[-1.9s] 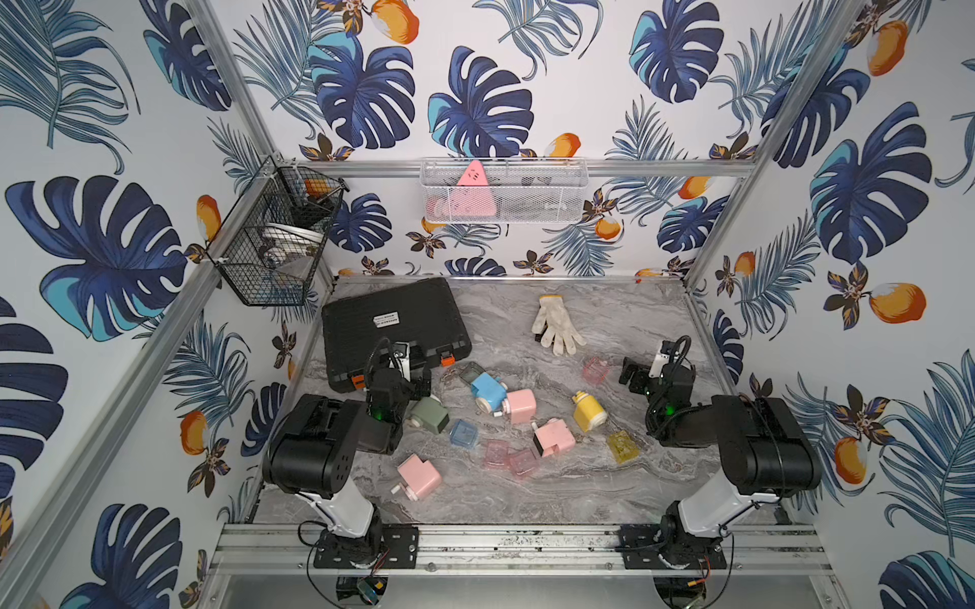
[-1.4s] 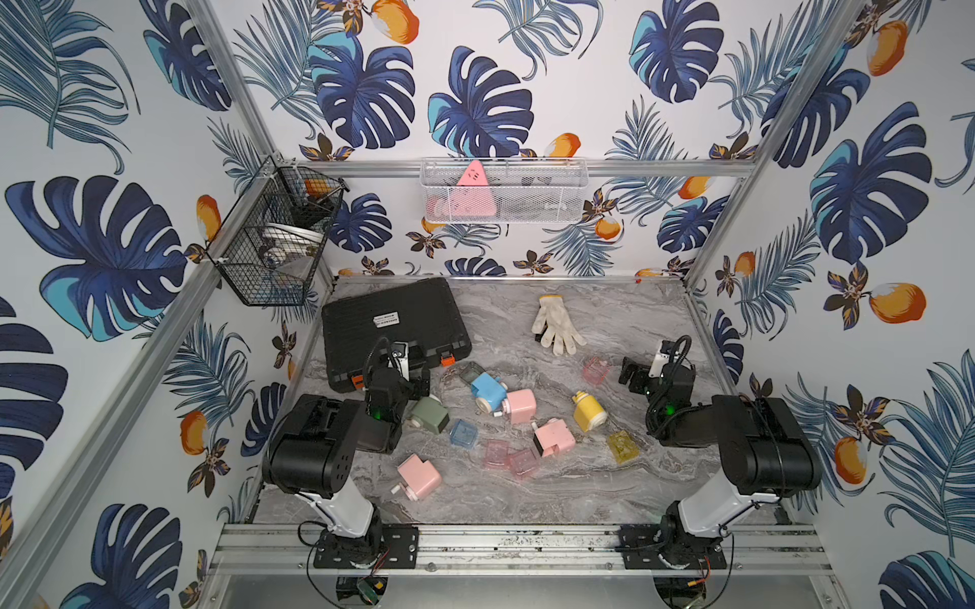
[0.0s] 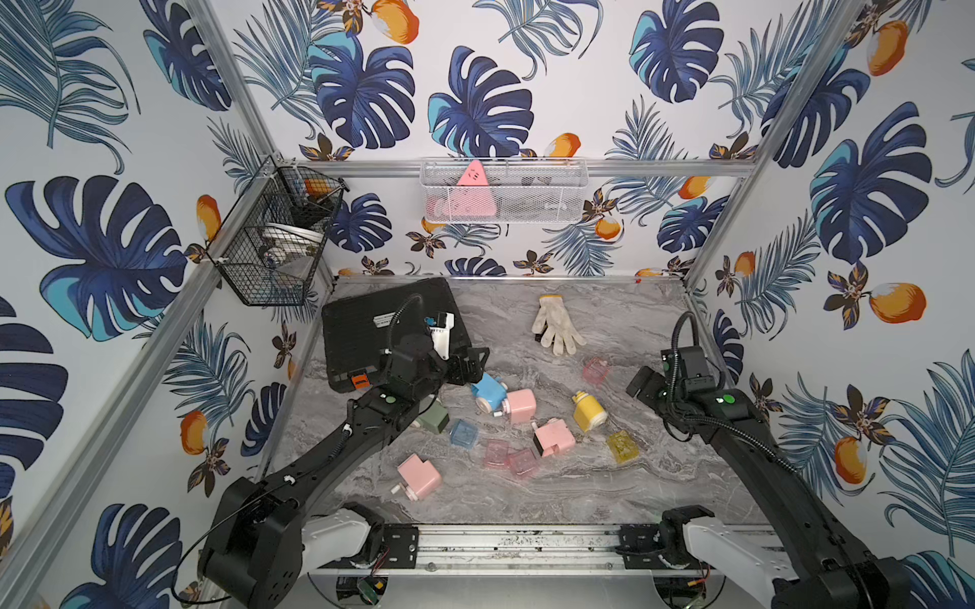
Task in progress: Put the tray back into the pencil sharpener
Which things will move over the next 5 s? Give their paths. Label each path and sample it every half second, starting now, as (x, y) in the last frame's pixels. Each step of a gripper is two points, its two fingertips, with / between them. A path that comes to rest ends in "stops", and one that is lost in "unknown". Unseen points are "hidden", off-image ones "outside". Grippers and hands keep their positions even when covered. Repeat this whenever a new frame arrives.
transparent yellow tray: (623, 446) (623, 446) (622, 447) (622, 448) (622, 449) (622, 457) (622, 465) stops
robot's left gripper: (454, 346)/(488, 350) (469, 356)/(502, 367) (472, 356)/(504, 368) (478, 358)/(509, 371) (488, 357)/(519, 372) (513, 353)/(540, 377) (555, 370)/(566, 405) (586, 388)/(582, 426) (606, 394)/(592, 429) (602, 401)/(587, 428) (596, 406)/(584, 425)
robot's right gripper: (633, 383)/(668, 408) (633, 428)/(661, 450) (631, 448)/(647, 465) (627, 450)/(636, 462) (629, 456)/(631, 459) (635, 464)/(636, 465) (631, 472)/(638, 477) (644, 439)/(664, 458) (667, 425)/(687, 447) stops

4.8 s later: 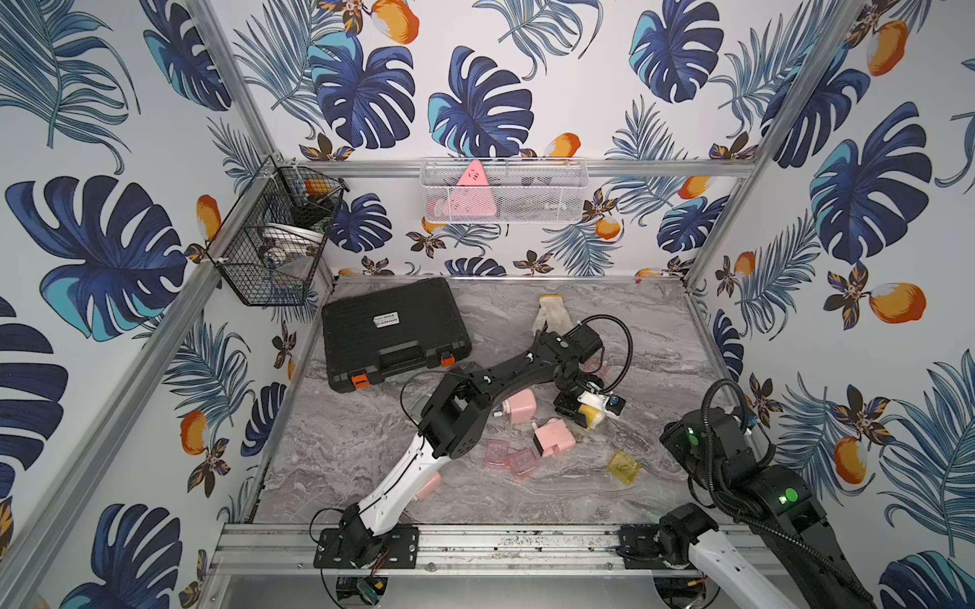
yellow pencil sharpener: (588, 410) (589, 409) (586, 406) (551, 426) (539, 492) stops
robot's left gripper: (599, 404)/(585, 426) (594, 407)/(585, 422) (601, 391)/(593, 410) (558, 414)/(557, 438) (540, 479)/(539, 504) (550, 483)/(551, 507) (552, 485)/(554, 509) (554, 485)/(556, 508) (550, 482)/(553, 516) (550, 485)/(552, 509) (544, 483)/(547, 507)
robot's right gripper: (668, 426)/(688, 448) (668, 426)/(689, 448) (671, 425)/(692, 448) (658, 420)/(679, 442) (637, 423)/(660, 443) (632, 442)/(654, 464) (636, 462)/(649, 476) (630, 469)/(639, 479) (630, 469)/(636, 475) (630, 471)/(633, 474) (628, 464)/(629, 465)

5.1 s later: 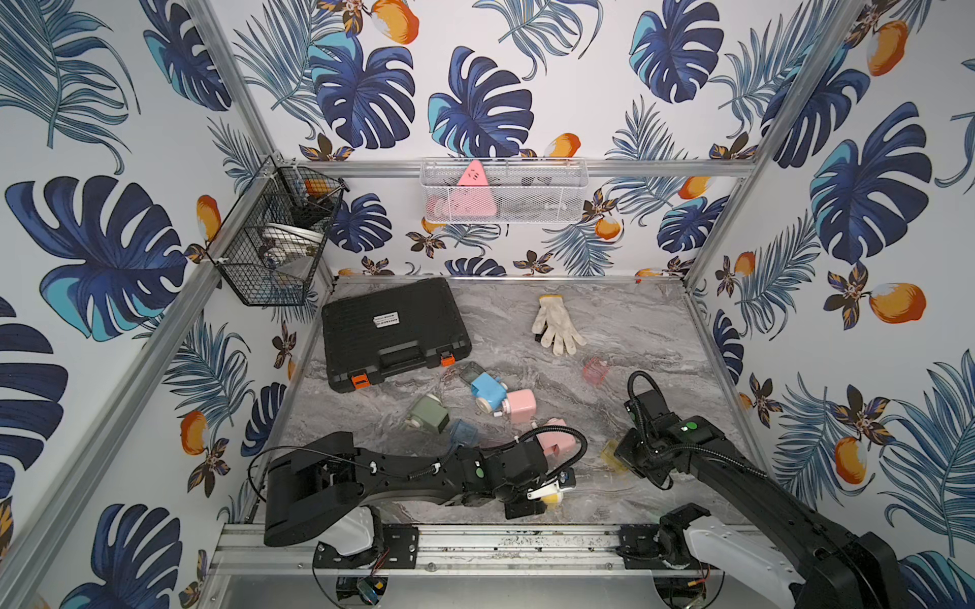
transparent yellow tray: (615, 455) (598, 476) (587, 490) (584, 492) stops
robot's right gripper: (626, 463)/(627, 464) (609, 484)/(611, 484) (593, 492)/(601, 494) (587, 489)/(595, 491) (581, 490)/(588, 492) stops

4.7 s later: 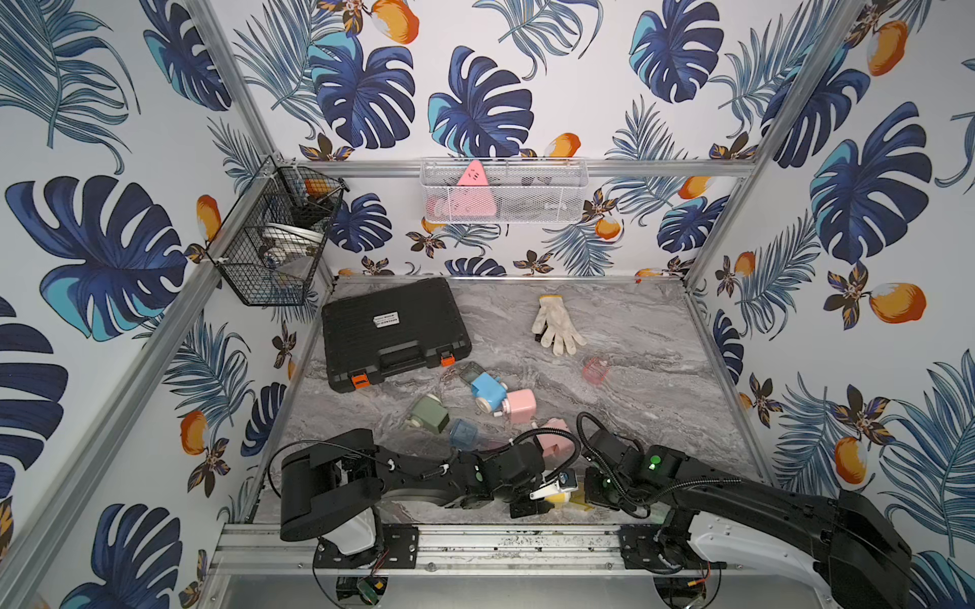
robot's right gripper: (587, 498)/(590, 499) (584, 495)/(589, 496) (588, 494)/(595, 496) (580, 486)/(593, 489) (581, 478)/(592, 482) (578, 477)/(586, 481) (588, 472)/(601, 480) (592, 485)/(598, 488) (583, 483)/(590, 488) (581, 485)/(585, 488) (568, 488)/(571, 490)

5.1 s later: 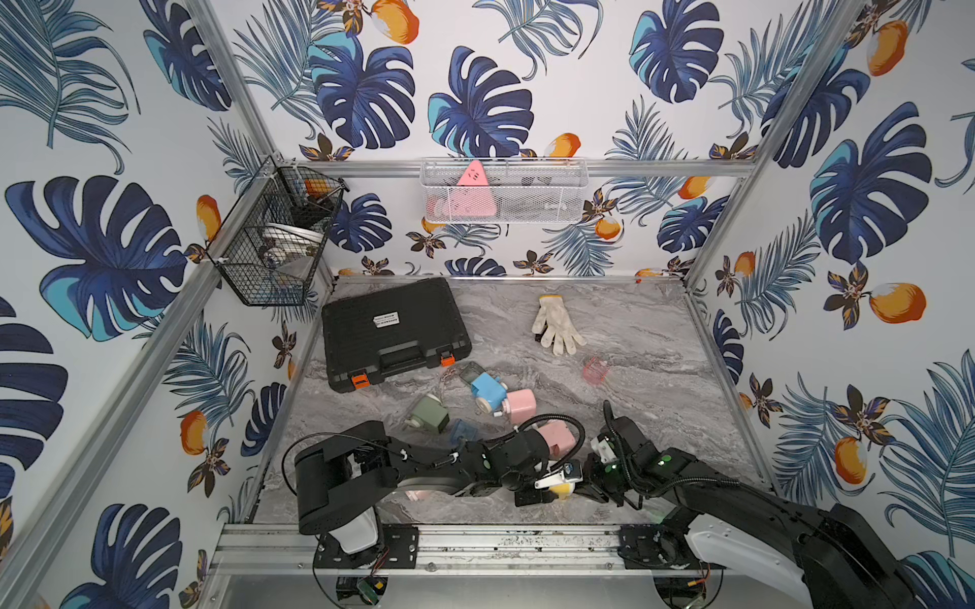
yellow pencil sharpener: (556, 487) (554, 481) (551, 396) hidden hidden hidden hidden (535, 359) stops
transparent yellow tray: (562, 487) (561, 481) hidden hidden hidden hidden hidden hidden (535, 353) stops
robot's left gripper: (553, 473)/(555, 497) (552, 467)/(556, 491) (544, 387)/(562, 402) (528, 361)/(548, 366) (531, 355)/(549, 358) (526, 358)/(544, 360) (523, 358)/(544, 360) (523, 351)/(549, 353) (502, 340)/(529, 343) (462, 378)/(489, 379) (409, 407)/(438, 401)
robot's right gripper: (568, 487)/(572, 490) (611, 452)/(618, 457) (620, 446)/(628, 451) (622, 440)/(631, 445) (622, 439)/(632, 444) (622, 440)/(632, 446) (621, 440)/(632, 446) (618, 439)/(633, 447) (600, 439)/(616, 445) (574, 438)/(592, 441) (549, 444)/(568, 444)

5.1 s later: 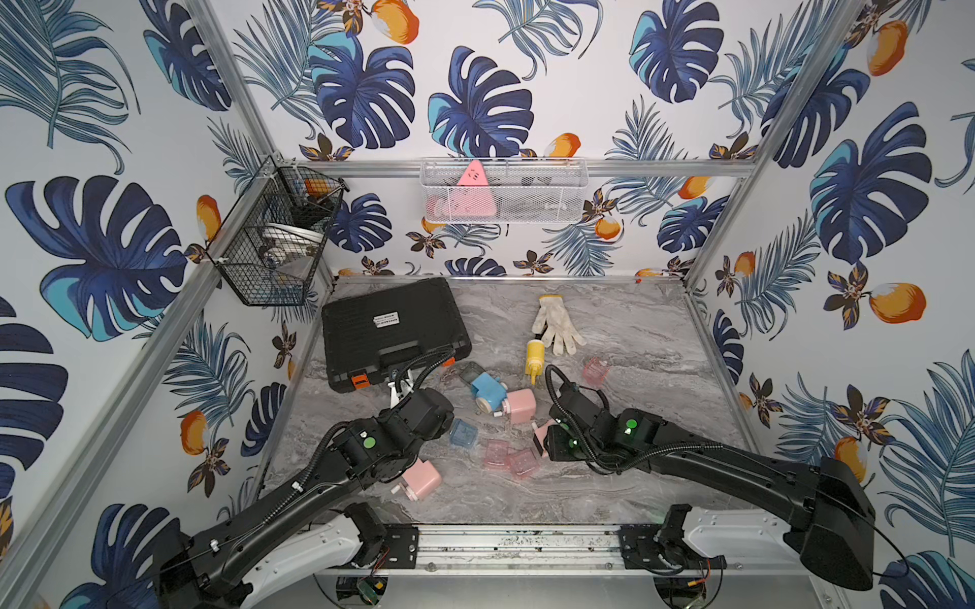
pink pencil sharpener: (417, 478) (417, 478) (417, 478) (417, 478) (418, 478) (420, 477) (442, 481) (466, 475) (478, 469) stops
robot's left gripper: (404, 412)/(433, 405) (378, 410)/(406, 399) (343, 413)/(373, 397) (293, 432)/(319, 408) (280, 437)/(306, 413) (289, 437)/(316, 414) (322, 424)/(350, 406) (370, 419)/(399, 406) (408, 431)/(444, 419) (449, 442)/(483, 439) (468, 448)/(495, 446)
robot's right gripper: (544, 444)/(562, 443) (486, 458)/(508, 450) (423, 464)/(456, 449) (407, 471)/(442, 455) (397, 481)/(430, 462) (409, 474)/(435, 460) (430, 478)/(456, 464) (455, 470)/(481, 459) (472, 463)/(497, 453) (476, 462)/(495, 440) (477, 464)/(493, 437)

